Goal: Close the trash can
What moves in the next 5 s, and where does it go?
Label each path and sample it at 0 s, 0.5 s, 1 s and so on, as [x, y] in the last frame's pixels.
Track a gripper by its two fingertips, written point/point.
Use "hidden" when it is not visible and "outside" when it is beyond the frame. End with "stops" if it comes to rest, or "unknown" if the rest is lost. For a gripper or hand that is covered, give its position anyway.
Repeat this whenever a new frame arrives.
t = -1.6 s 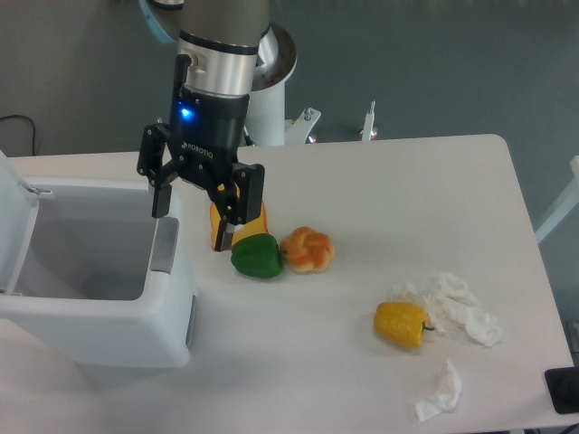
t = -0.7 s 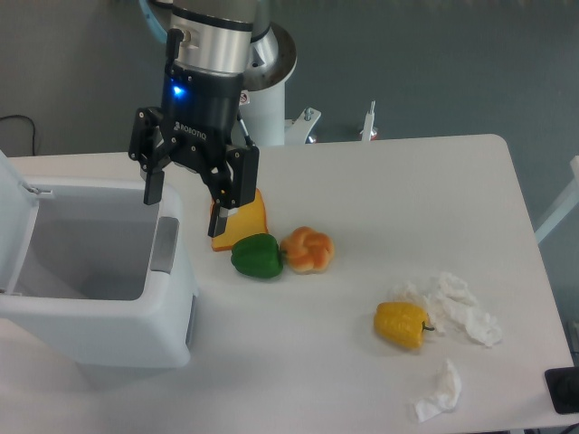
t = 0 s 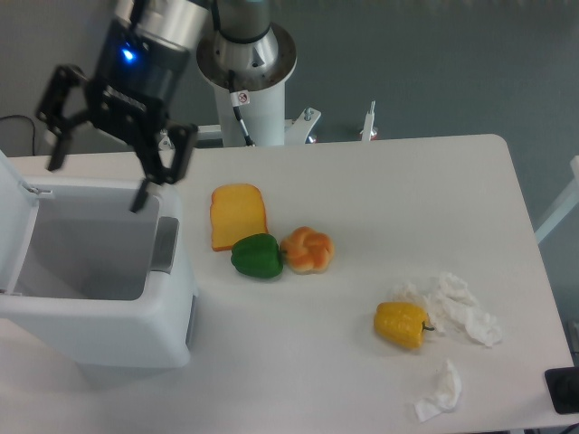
gripper: [126, 208]/[52, 170] [12, 127]/outside outside outside outside outside outside outside outside outside outside

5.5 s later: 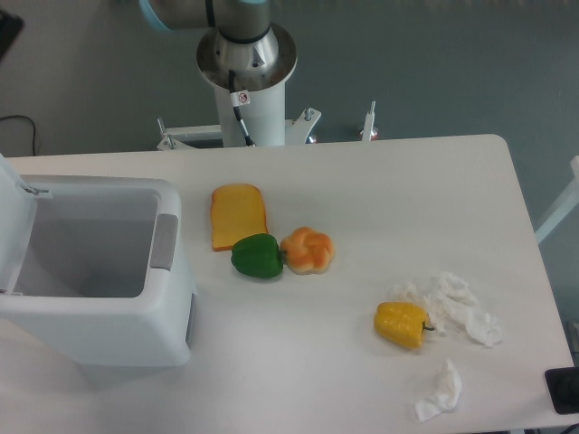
white trash can lid: [8, 218] [8, 218] [8, 218] [8, 215] [11, 206] [28, 214] [47, 223] [60, 231] [67, 235] [73, 240] [73, 240]
gripper: outside outside outside outside outside outside [58, 223]/[1, 174] [86, 232]/[32, 185] [105, 237]/[51, 193] [115, 242]/[61, 200] [123, 239]/[61, 199]

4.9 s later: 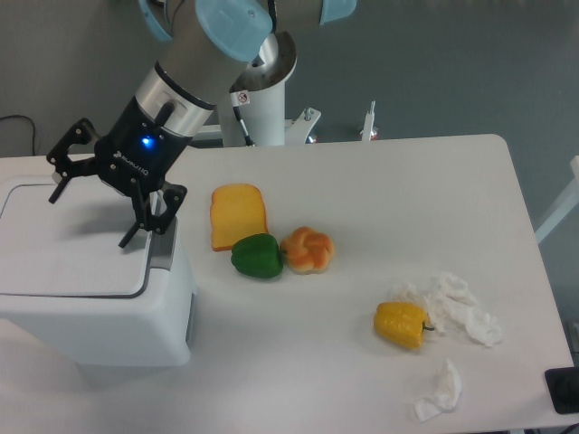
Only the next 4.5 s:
gripper: [122, 239]/[60, 199] [126, 240]/[64, 200] [130, 247]/[69, 207] [131, 250]/[70, 211] [131, 250]/[70, 211] [130, 250]/[69, 210] [180, 245]/[117, 206] [328, 227]/[257, 201] [433, 203]/[359, 185] [492, 169]/[416, 159]

